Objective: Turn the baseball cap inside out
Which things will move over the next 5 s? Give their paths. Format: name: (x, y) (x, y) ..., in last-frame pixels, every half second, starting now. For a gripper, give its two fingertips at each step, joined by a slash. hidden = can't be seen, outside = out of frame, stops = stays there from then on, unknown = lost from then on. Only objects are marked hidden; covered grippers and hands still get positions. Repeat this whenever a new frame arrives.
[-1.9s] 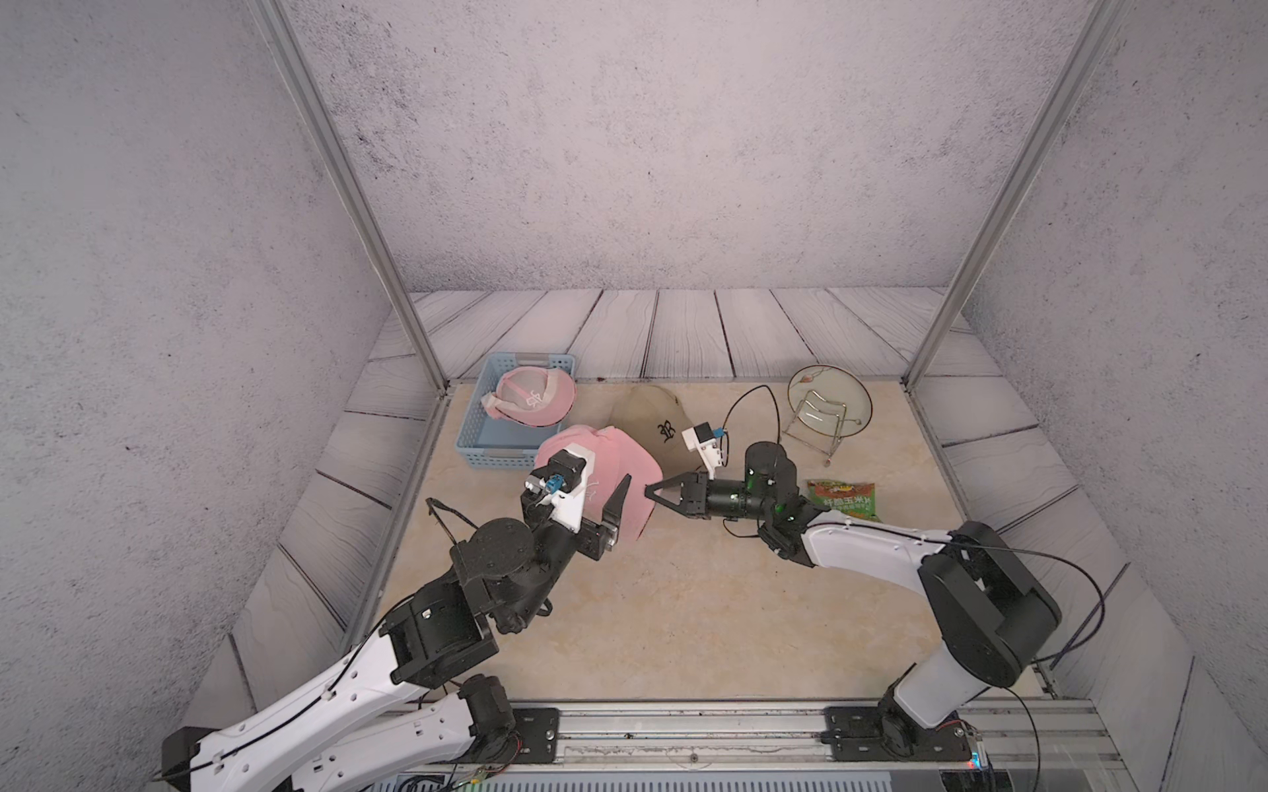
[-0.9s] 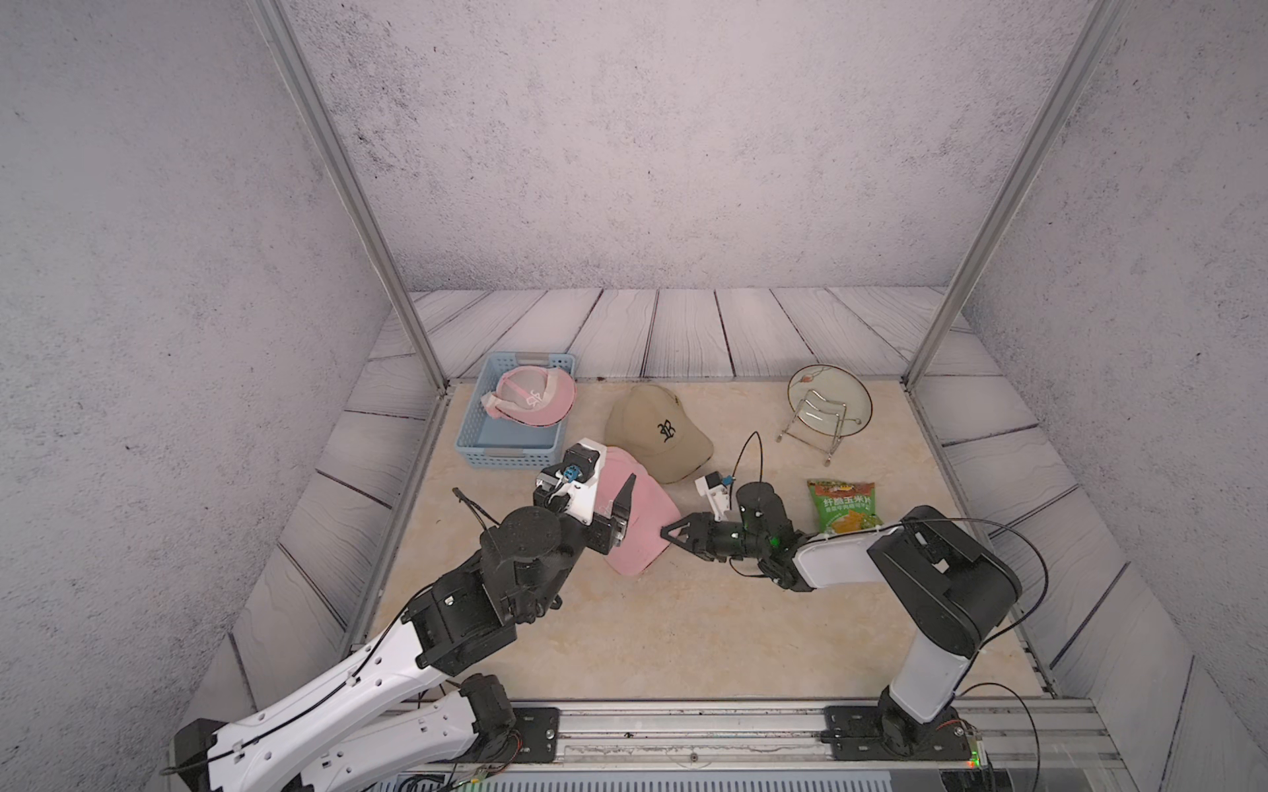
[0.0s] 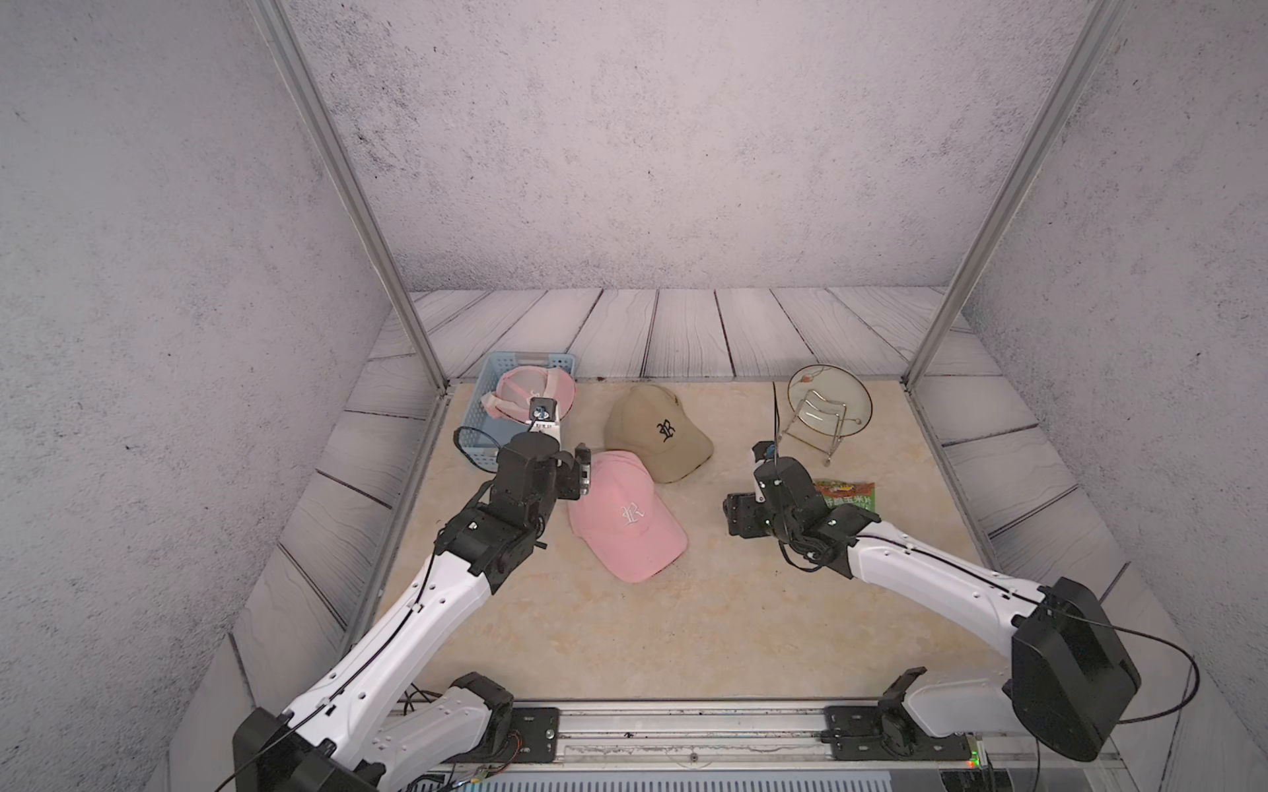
pink baseball cap: (529, 394) (529, 394) (529, 394) (525, 396) (614, 392) (688, 409) (726, 444) (735, 455) (737, 465) stops
robot's left gripper: (536, 445)/(582, 448) (526, 416)/(565, 415) (554, 391)/(588, 392) (563, 394)/(578, 395) (540, 380)/(543, 380) (503, 323)/(507, 323) (603, 359)/(606, 359) (692, 443)/(694, 442) (696, 457)/(698, 457) stops
robot's right gripper: (725, 505)/(762, 501) (762, 495)/(800, 492) (764, 502)/(802, 499) (757, 507)/(794, 503) (755, 508)/(792, 504) (752, 506)/(787, 502) (740, 501)/(766, 489) (735, 495)/(754, 483) (752, 482)/(776, 478) (740, 474)/(771, 469) (737, 475)/(741, 474)

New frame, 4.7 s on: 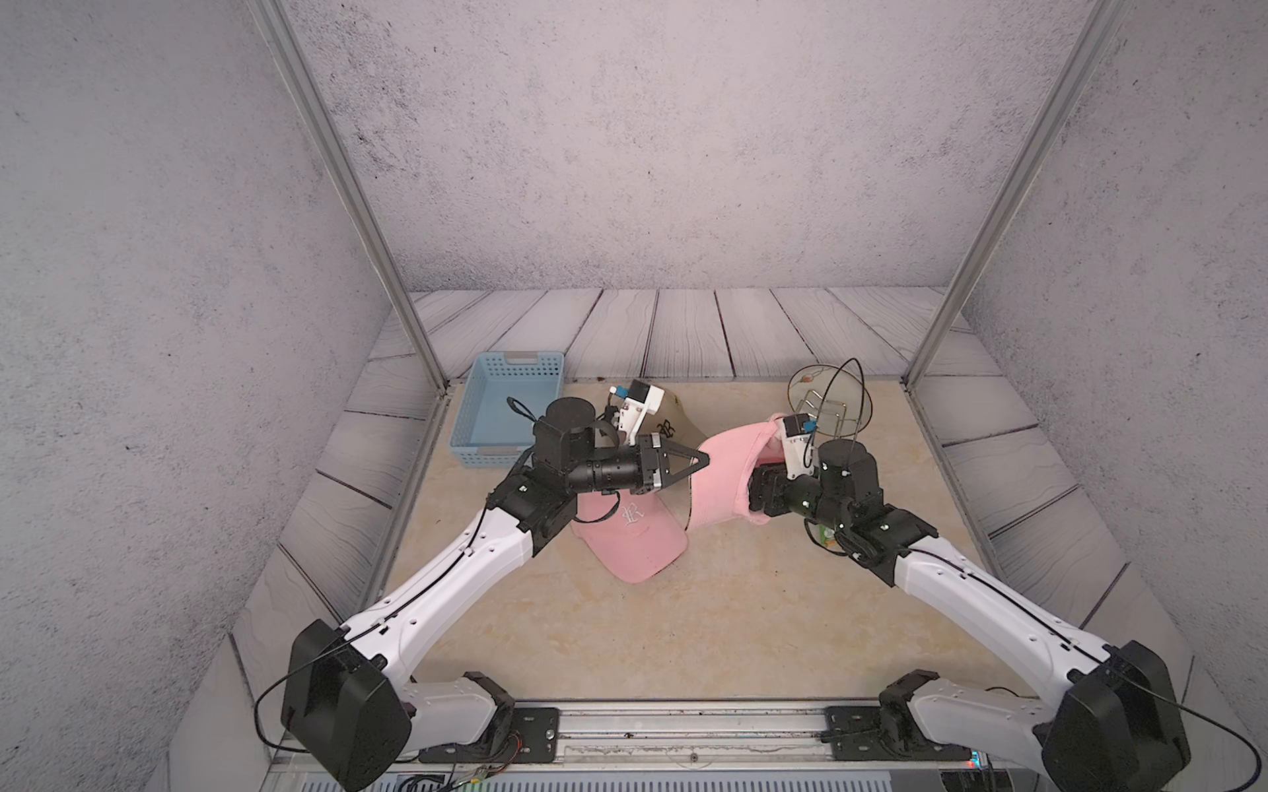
pink baseball cap: (741, 471) (736, 469) (741, 470) (738, 471) (731, 469) (713, 489) (717, 485) (720, 485) (734, 483) (739, 495) (745, 501)
robot's left gripper: (708, 461)/(709, 460) (690, 458)/(692, 457) (696, 461)/(698, 460) (699, 461)/(700, 460) (679, 458)/(681, 457) (646, 468)/(649, 467) (645, 477)/(647, 476) (670, 476)/(672, 475) (691, 472)/(693, 472) (696, 483)/(698, 483) (705, 488)/(707, 488)
robot's right gripper: (730, 475)/(757, 469) (754, 481)/(757, 481) (763, 490)/(785, 488) (753, 492)/(774, 492) (756, 489)/(757, 489) (774, 492)/(774, 492) (793, 493)/(793, 493) (779, 494)/(796, 490) (746, 515)/(763, 504) (764, 484)/(794, 477) (768, 477)/(783, 471)

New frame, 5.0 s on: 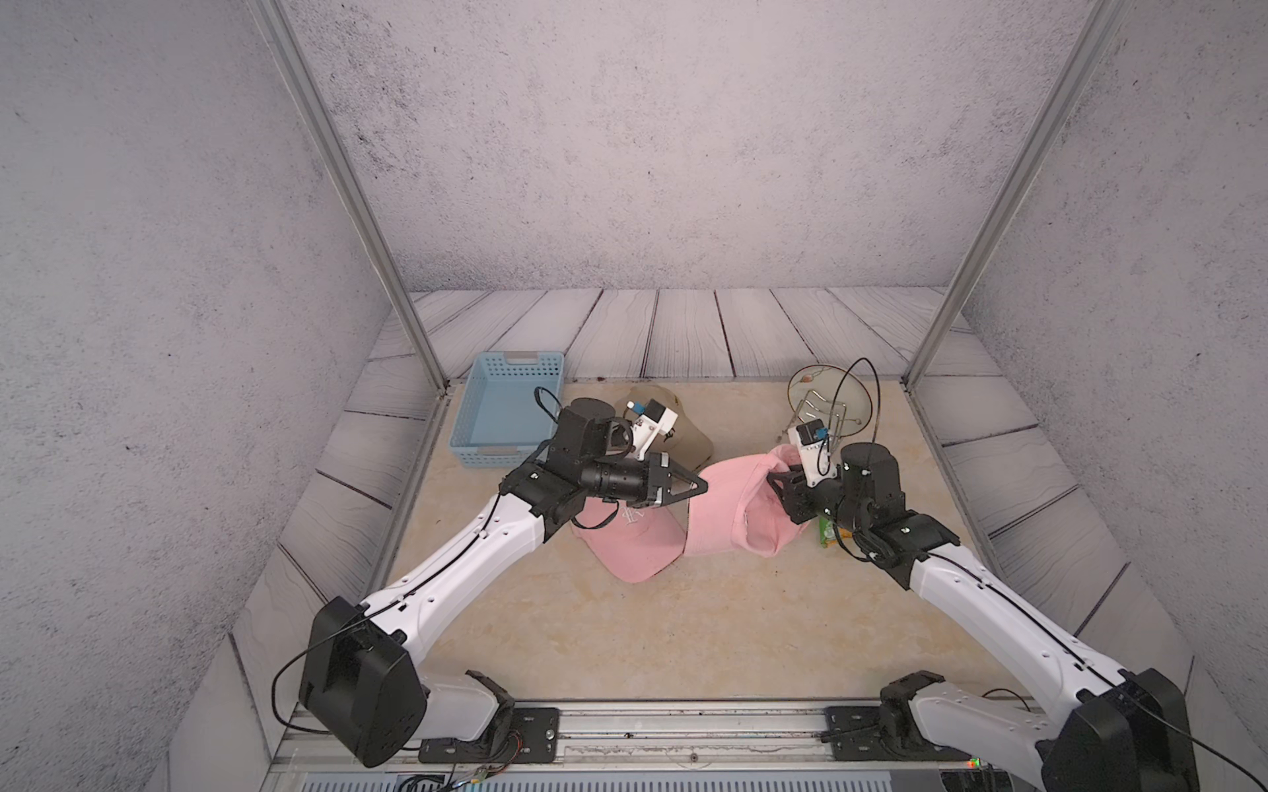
pink baseball cap: (745, 501) (719, 493) (710, 491) (729, 458) (725, 443) (710, 438) (711, 435) (718, 436) (729, 462) (715, 496) (705, 479)
robot's left gripper: (705, 488)/(707, 488) (665, 467)/(667, 467) (640, 455)/(642, 455) (661, 436)/(663, 435) (664, 416)/(665, 413) (659, 430)/(659, 427) (663, 432)/(663, 428) (662, 444)/(672, 406) (669, 390)/(716, 434) (726, 468)/(732, 492) (697, 448)/(698, 451)
robot's right gripper: (768, 477)/(783, 471) (764, 481)/(765, 481) (763, 479)/(764, 479) (781, 475)/(800, 468) (744, 512)/(768, 482) (717, 507)/(746, 471) (704, 499)/(730, 467) (738, 459)/(740, 457) (766, 463)/(768, 461) (757, 498)/(759, 496) (745, 505)/(754, 492)

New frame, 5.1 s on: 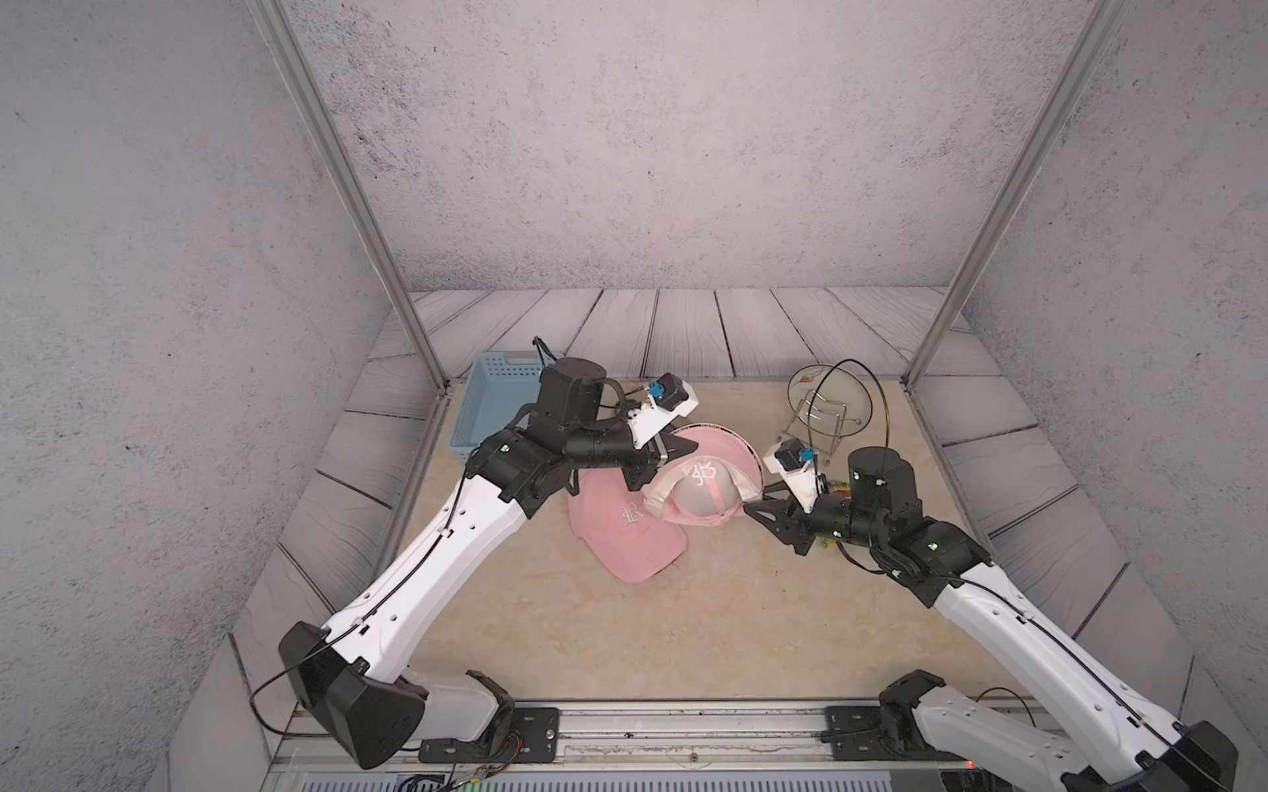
pink baseball cap: (703, 475) (703, 477) (699, 457) (705, 447) (705, 449) (705, 457) (708, 455) (722, 450) (748, 456) stops
robot's left gripper: (695, 443)/(696, 446) (690, 439)/(691, 442) (678, 419)/(679, 421) (682, 413)/(683, 414) (672, 409)/(674, 409) (663, 423)/(665, 423) (677, 425)/(679, 425) (696, 424)/(698, 424) (733, 429)/(734, 429) (711, 429)/(713, 429) (735, 450)/(737, 449)
robot's right gripper: (743, 509)/(752, 496) (737, 517)/(741, 509) (747, 486)/(748, 485) (767, 449)/(769, 448) (765, 461)/(777, 461) (773, 469)/(775, 469) (773, 490)/(795, 486) (773, 503)/(778, 500) (752, 489)/(752, 489) (751, 490)/(752, 489) (758, 472)/(758, 472)

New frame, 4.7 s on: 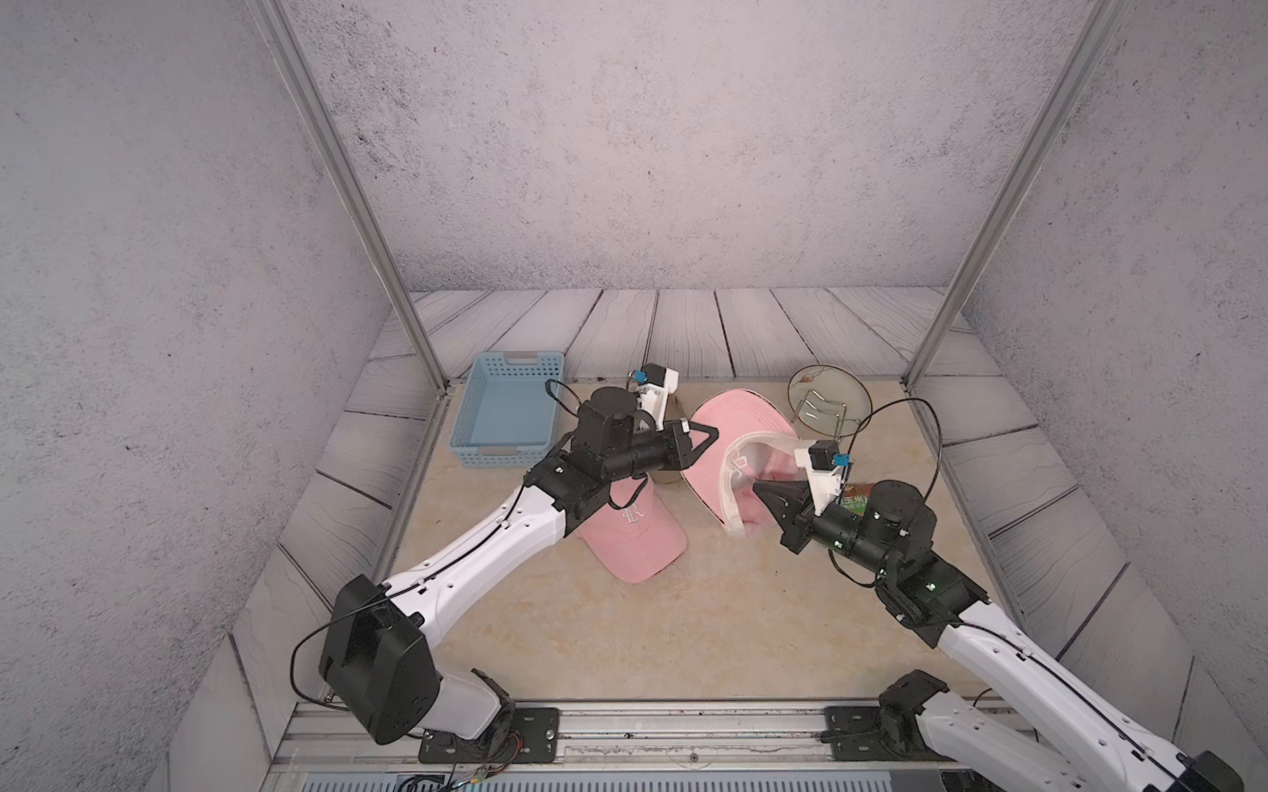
pink baseball cap: (743, 459) (755, 469) (749, 461) (705, 457) (670, 465) (672, 481) (679, 464) (681, 456) (688, 454) (691, 450) (699, 447)
robot's left gripper: (715, 433)/(717, 433) (740, 442)/(741, 442) (723, 433)/(725, 432) (679, 427)/(681, 427) (655, 431)/(657, 432) (661, 443)/(662, 445) (663, 423)/(664, 424) (667, 413)/(668, 414) (658, 416)/(659, 417) (648, 412)/(650, 411) (638, 408)/(640, 407)
robot's right gripper: (755, 485)/(756, 484) (760, 465)/(760, 465) (767, 471)/(769, 471) (771, 485)/(793, 473) (752, 496)/(772, 471) (730, 517)/(734, 484) (729, 529)/(726, 502) (721, 502)/(721, 498) (751, 458)/(752, 458) (761, 469)/(768, 469) (753, 486)/(775, 485)

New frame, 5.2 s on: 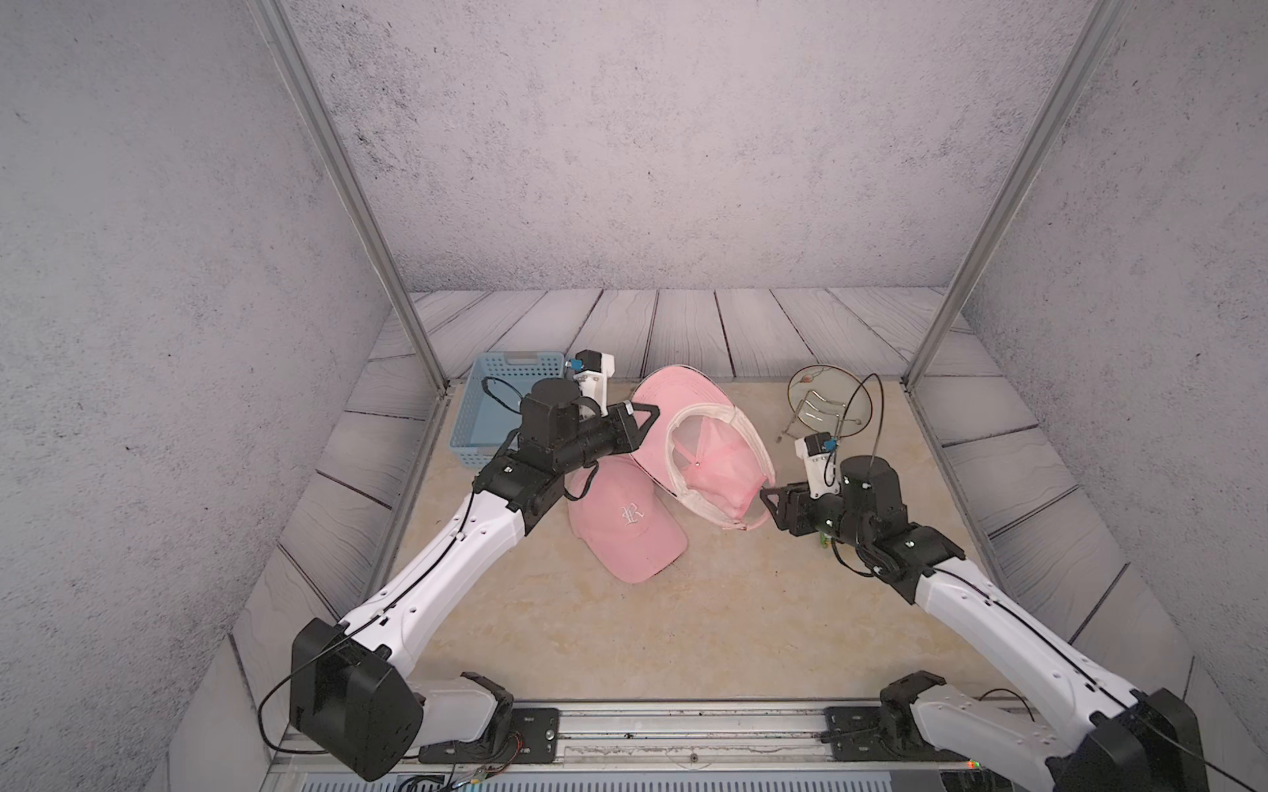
pink baseball cap: (703, 447) (716, 452) (720, 445) (725, 449) (725, 468) (703, 457) (695, 416) (713, 414) (719, 418) (718, 425) (670, 467)
robot's left gripper: (654, 410)/(656, 409) (665, 413)/(668, 412) (670, 418)/(672, 417) (685, 411)/(688, 411) (698, 422)/(700, 423) (687, 415)/(690, 417) (703, 407)/(705, 410) (721, 430)/(724, 433) (729, 446)/(731, 448) (733, 459)/(747, 495) (601, 425)/(647, 458)
robot's right gripper: (761, 493)/(787, 488) (746, 514)/(767, 492) (720, 531)/(738, 502) (709, 533)/(710, 531) (710, 557)/(719, 529) (733, 508)/(755, 490) (731, 447)/(748, 447) (745, 429)/(758, 440) (745, 434)/(755, 445) (759, 453)/(760, 454) (714, 493)/(715, 493)

